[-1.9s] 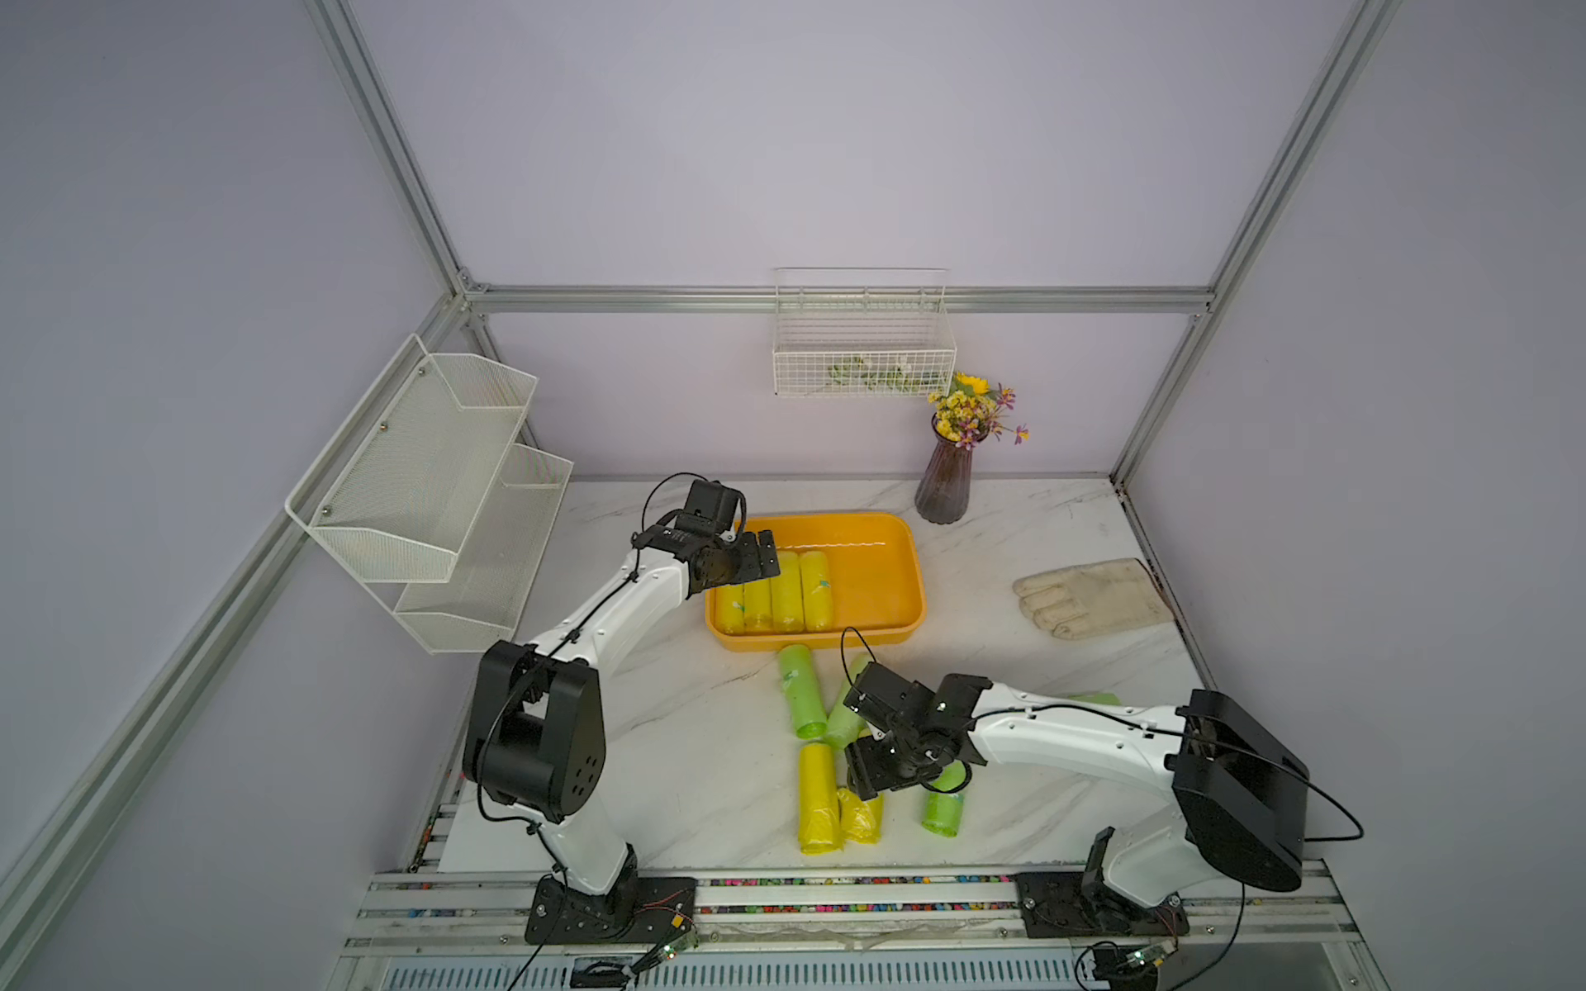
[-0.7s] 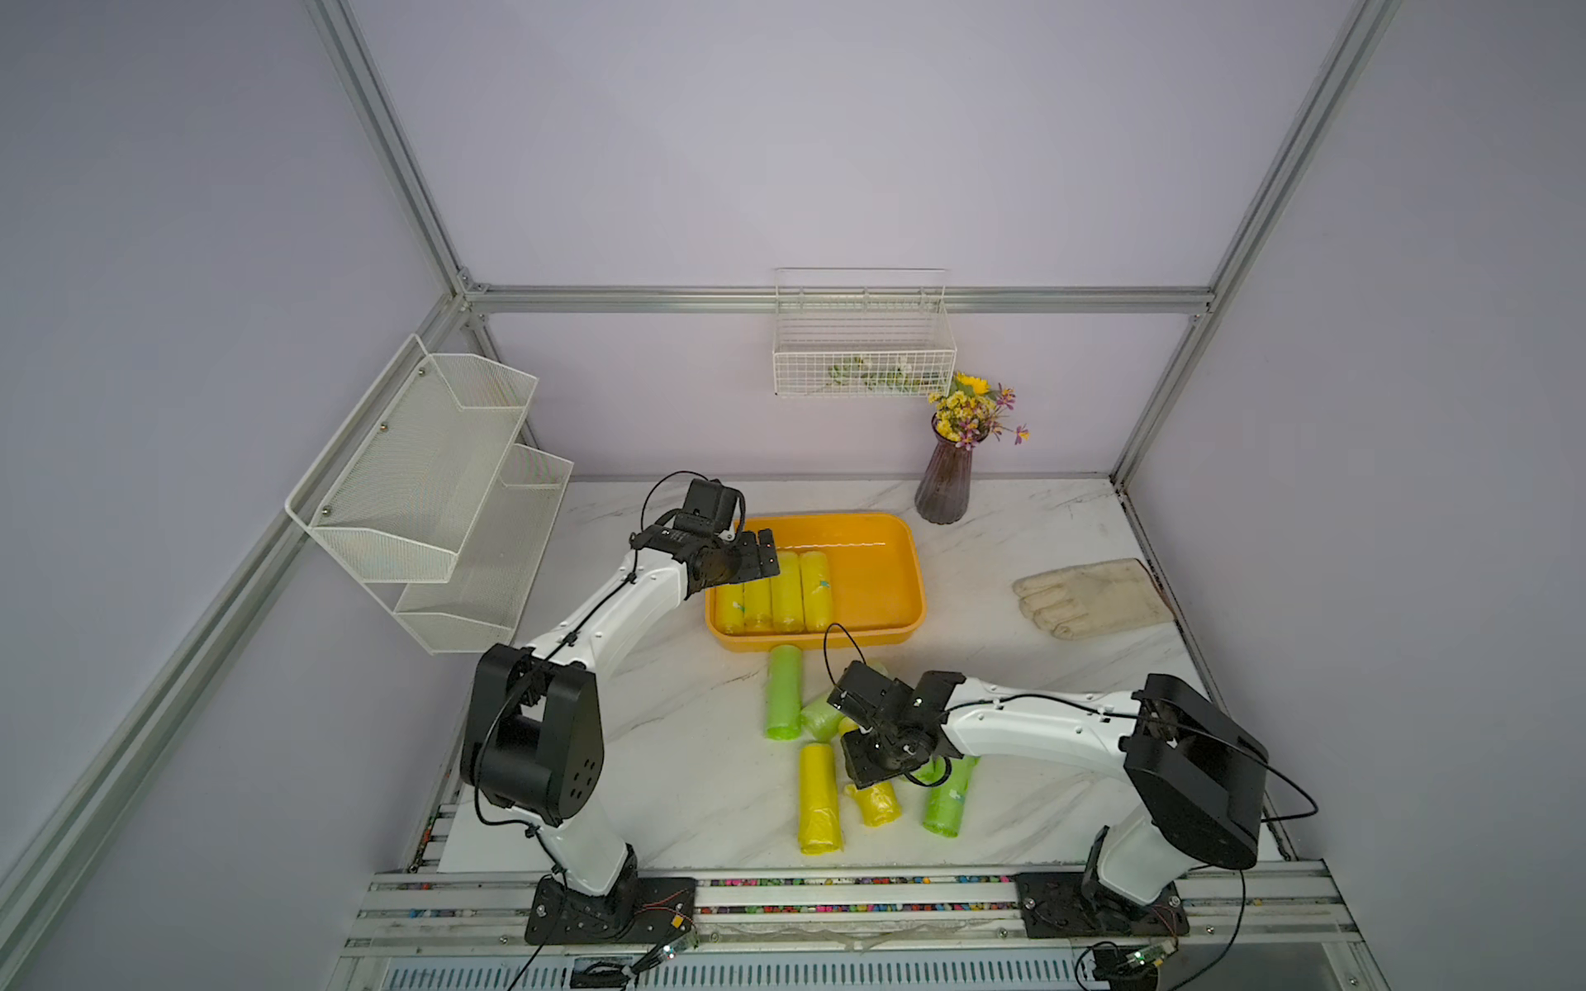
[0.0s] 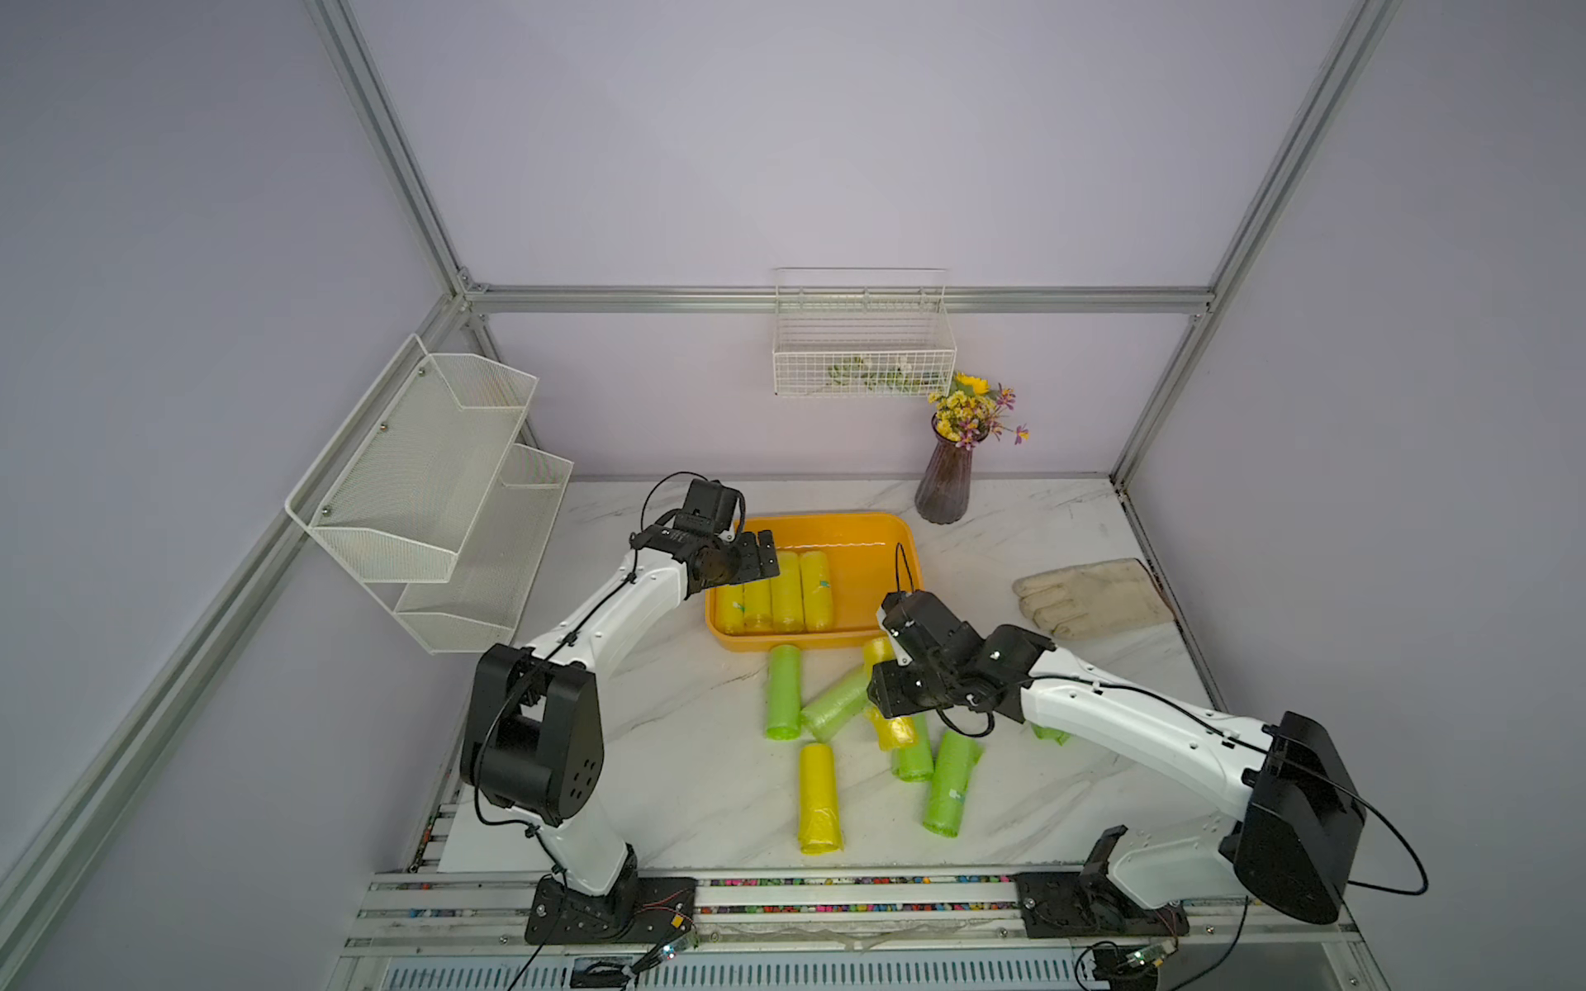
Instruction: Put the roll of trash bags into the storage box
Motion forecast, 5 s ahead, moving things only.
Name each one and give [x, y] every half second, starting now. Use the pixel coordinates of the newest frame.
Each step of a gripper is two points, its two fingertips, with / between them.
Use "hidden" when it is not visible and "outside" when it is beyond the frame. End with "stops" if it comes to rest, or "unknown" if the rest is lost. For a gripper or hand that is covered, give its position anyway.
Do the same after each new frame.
yellow trash bag roll: [887, 694] [864, 593] [852, 584] [848, 589] [852, 590] [862, 590] [872, 590] [858, 590] [845, 590] stops
robot's right gripper: [871, 692]/[896, 686] [848, 580]/[871, 577] [835, 580]/[856, 580] [831, 594]/[854, 595] [826, 584]/[859, 586] [834, 581]/[869, 581] [853, 590]/[887, 588] [858, 600]/[879, 598] [834, 595]/[854, 594] [831, 590]/[854, 590] [836, 574]/[859, 574]

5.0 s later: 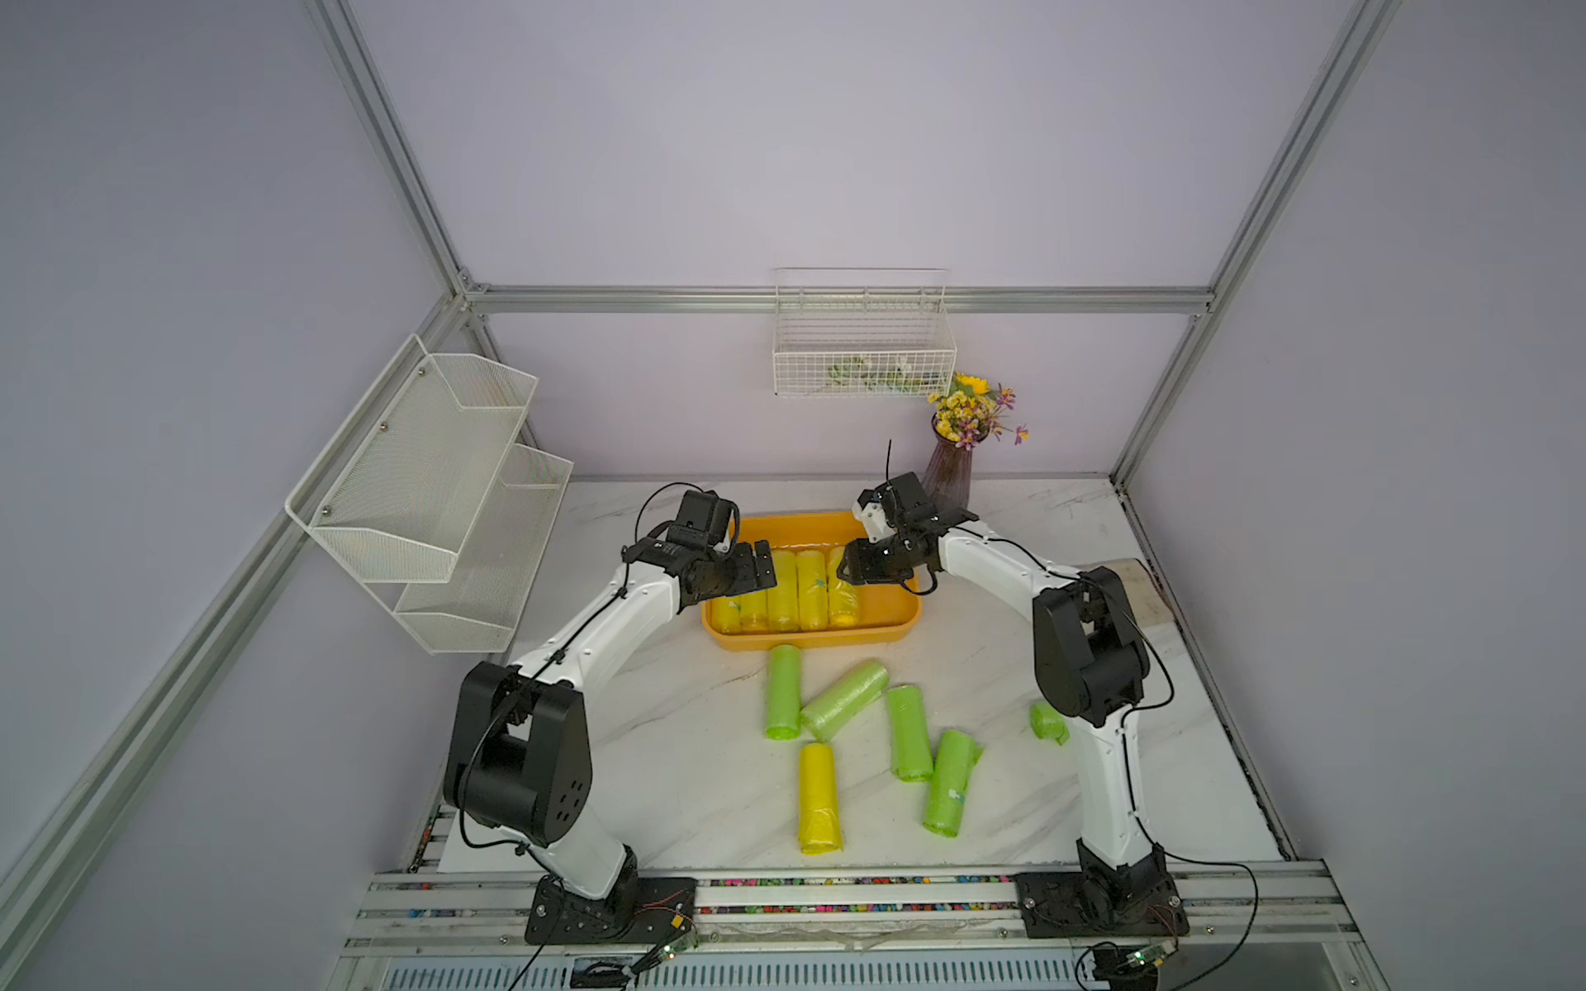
yellow trash bag roll: [818, 798] [818, 798] [818, 798] [818, 798] [818, 798] [818, 798] [818, 798] [820, 790] [826, 752] [837, 625] [852, 584]
robot's left gripper: [714, 582]/[771, 569] [714, 583]/[771, 569] [715, 588]/[771, 574] [715, 606]/[773, 593] [766, 709]/[828, 718] [778, 757]/[841, 773] [794, 773]/[840, 783] [808, 778]/[835, 783] [831, 734]/[855, 743] [823, 573]/[845, 574] [861, 557]/[880, 557]
robot's right gripper: [836, 574]/[859, 574] [829, 581]/[849, 578] [823, 585]/[842, 580] [826, 548]/[851, 542] [852, 580]/[879, 574] [861, 591]/[889, 586] [866, 589]/[894, 586] [872, 591]/[900, 588] [883, 585]/[912, 583] [895, 574]/[924, 573] [908, 577]/[937, 576]

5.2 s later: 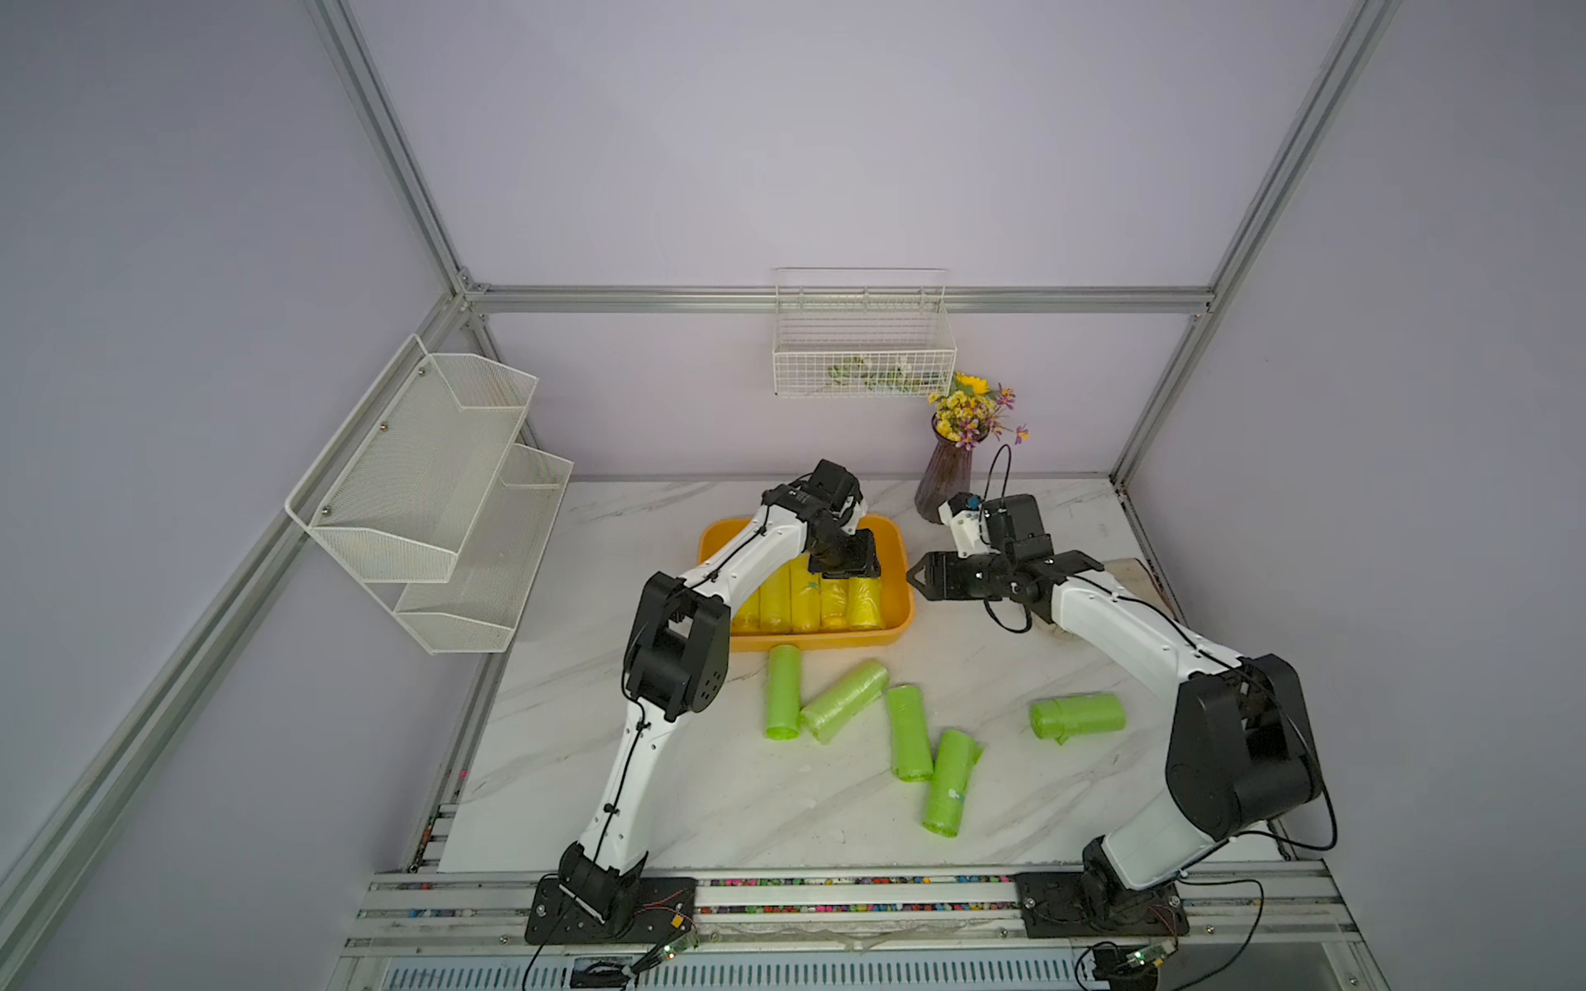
robot's left gripper: [860, 573]/[881, 572] [859, 581]/[884, 579] [857, 580]/[892, 577] [816, 528]/[859, 522] [753, 576]/[799, 567] [749, 583]/[796, 573] stops
robot's right gripper: [908, 577]/[937, 576] [909, 582]/[938, 582] [910, 582]/[939, 582] [891, 562]/[920, 561] [857, 578]/[887, 573] [861, 595]/[890, 590] [857, 596]/[881, 591] [850, 590]/[873, 587] [849, 588]/[873, 585] [870, 602]/[901, 598] [900, 668]/[932, 666]

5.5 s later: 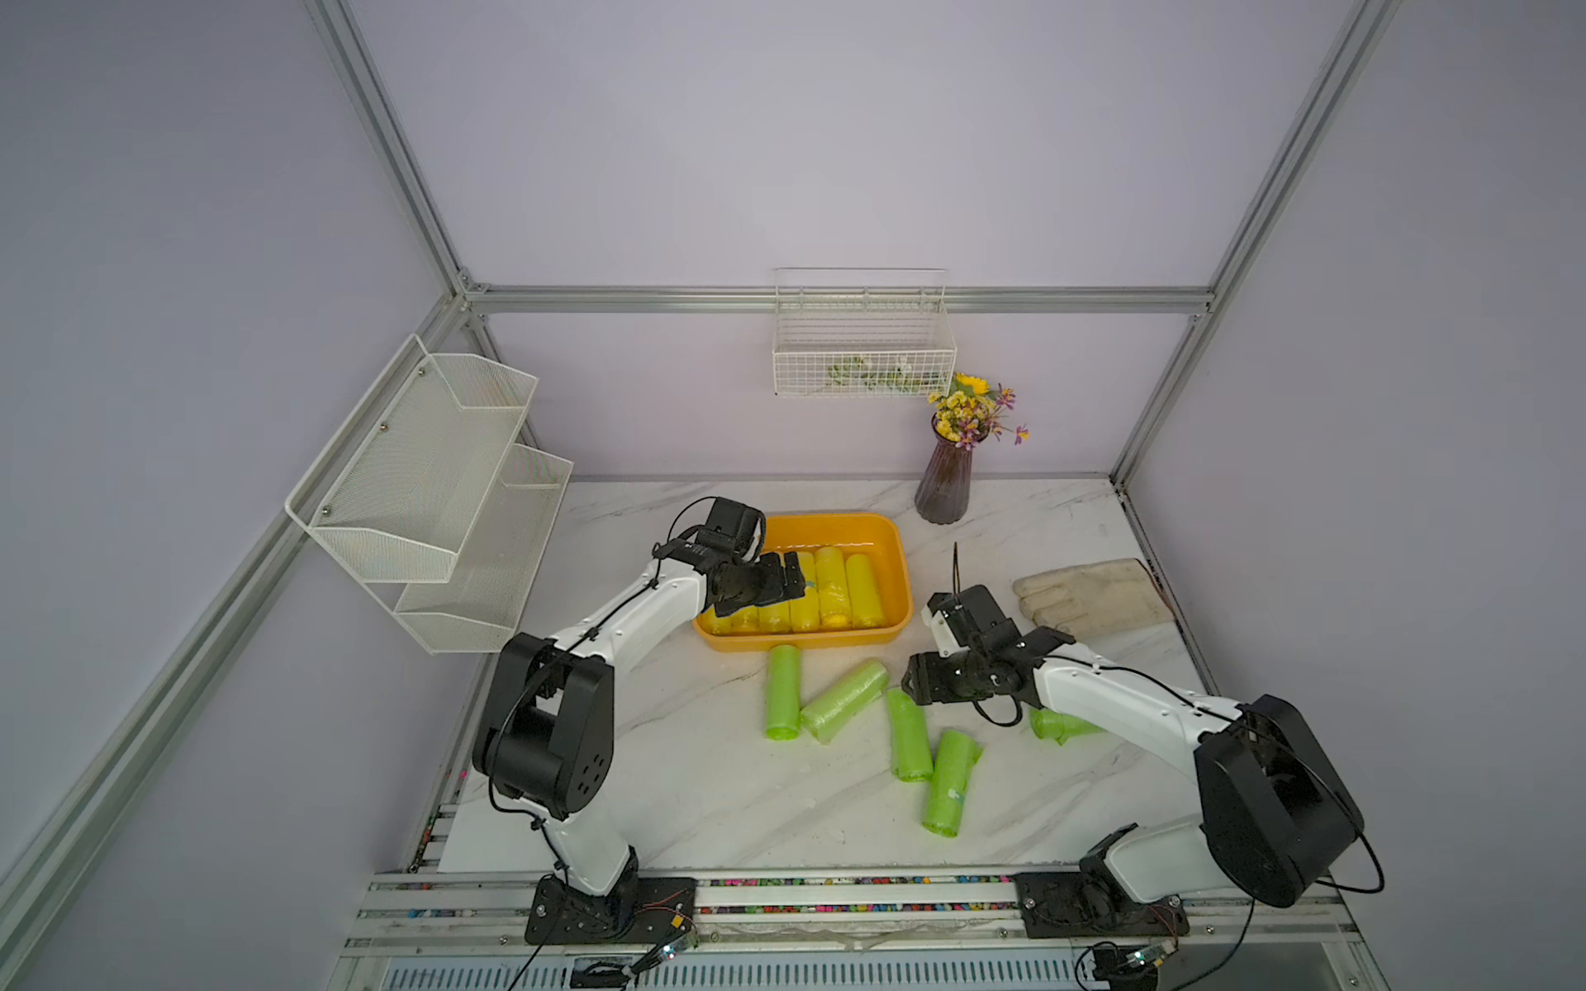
green trash bag roll: [907, 731] [907, 732] [907, 733] [914, 726] [929, 710] [930, 710] [935, 705] [929, 642] [892, 577] [882, 585] [883, 587]
robot's right gripper: [903, 686]/[936, 684] [896, 697]/[929, 694] [891, 704]/[919, 702] [903, 679]/[927, 679] [916, 672]/[955, 673] [905, 695]/[945, 693] [914, 701]/[940, 700] [907, 625]/[930, 624] [867, 566]/[888, 564] [860, 574]/[882, 571] [860, 577]/[893, 571]

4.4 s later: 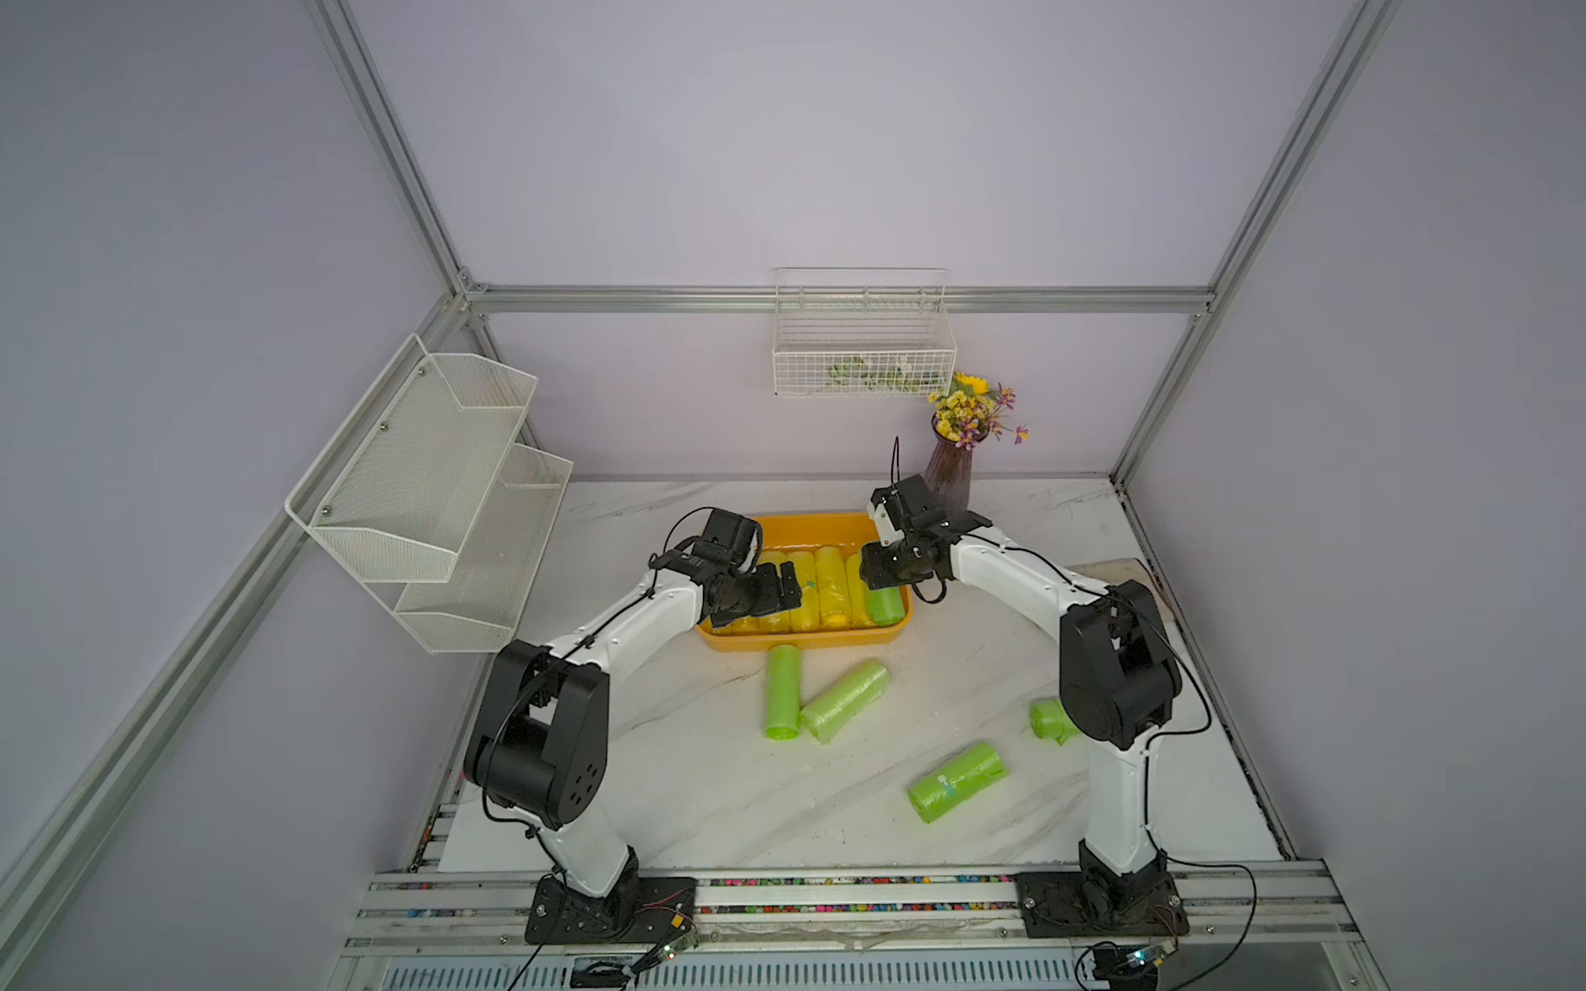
robot's right gripper: [860, 574]/[881, 571] [862, 577]/[889, 573] [858, 572]/[897, 566] [868, 555]/[898, 549] [879, 587]/[897, 583] [880, 589]/[897, 586] [881, 589]/[898, 586] [889, 578]/[911, 575] [907, 590]/[930, 589] [925, 637]/[958, 640] [967, 641]/[1012, 666]

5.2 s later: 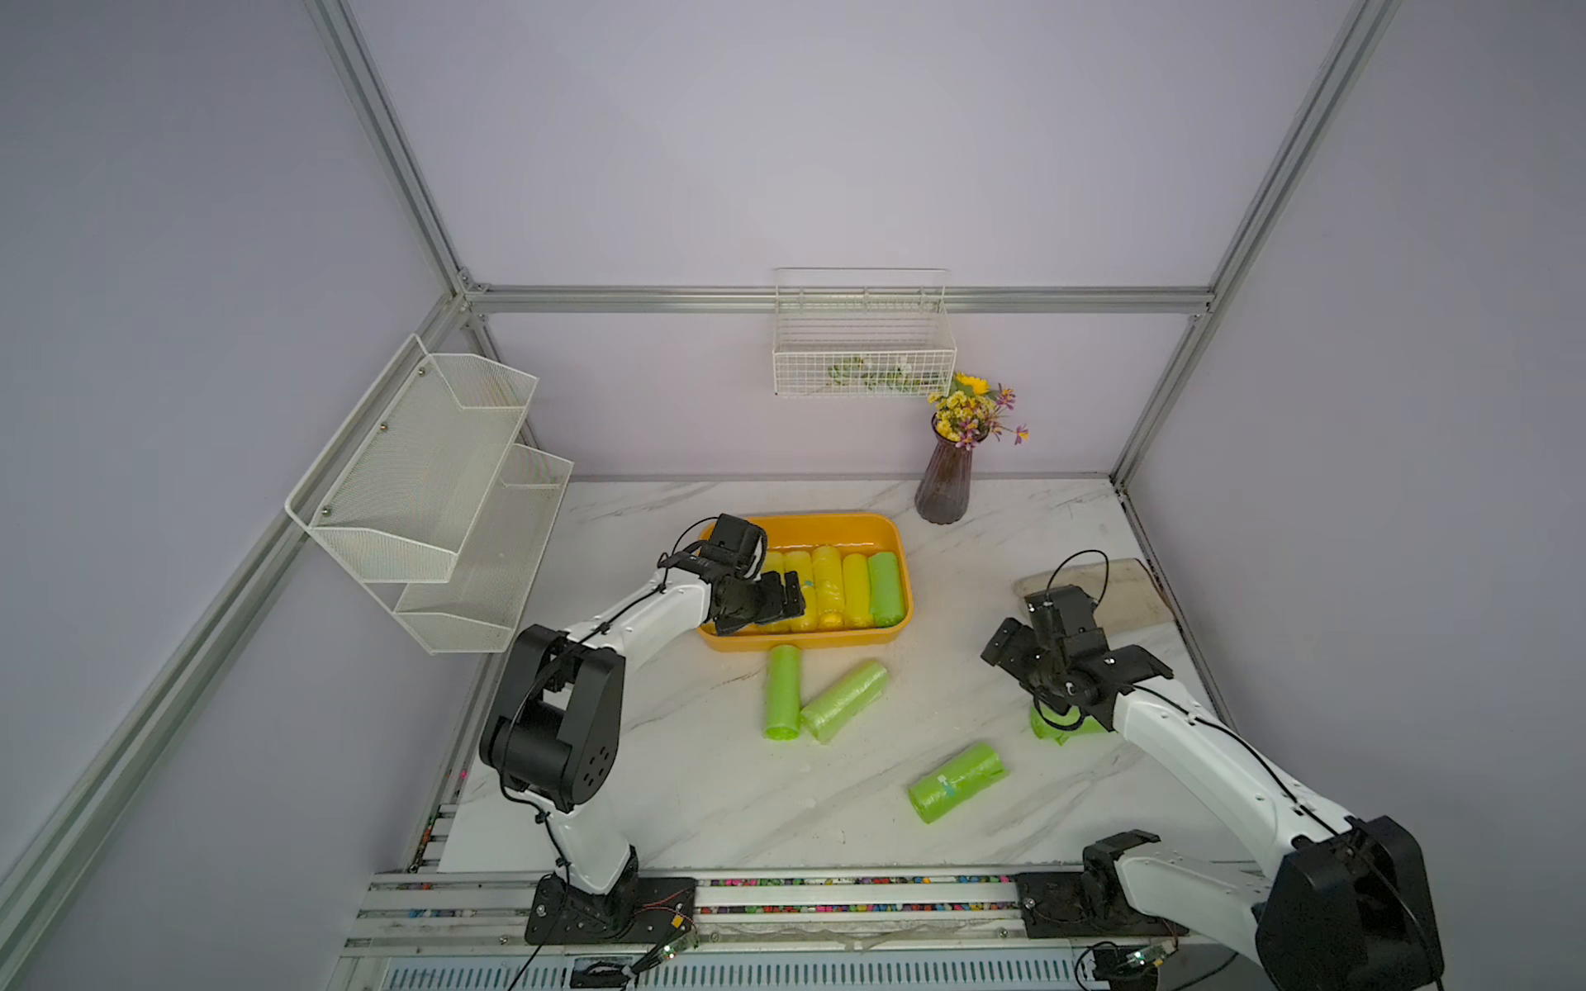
green trash bag roll: [1078, 716] [1078, 716] [1077, 715] [1055, 700] [976, 662] [947, 654] [949, 654] [949, 649] [938, 611] [895, 548] [865, 577]
robot's left gripper: [751, 619]/[804, 604] [753, 618]/[806, 604] [754, 618]/[806, 604] [754, 618]/[806, 604] [754, 618]/[806, 604] [754, 615]/[807, 600] [753, 611]/[806, 597] [751, 608]/[805, 594] [759, 579]/[812, 566] [758, 587]/[811, 574] [755, 600]/[808, 587]
robot's right gripper: [992, 644]/[1038, 679] [1033, 663]/[1077, 715] [1043, 693]/[1085, 748] [1033, 693]/[1069, 730] [940, 668]/[975, 679] [925, 672]/[967, 674] [921, 658]/[967, 661] [934, 658]/[961, 659] [921, 605]/[946, 607] [874, 547]/[896, 549] [847, 583]/[868, 585]

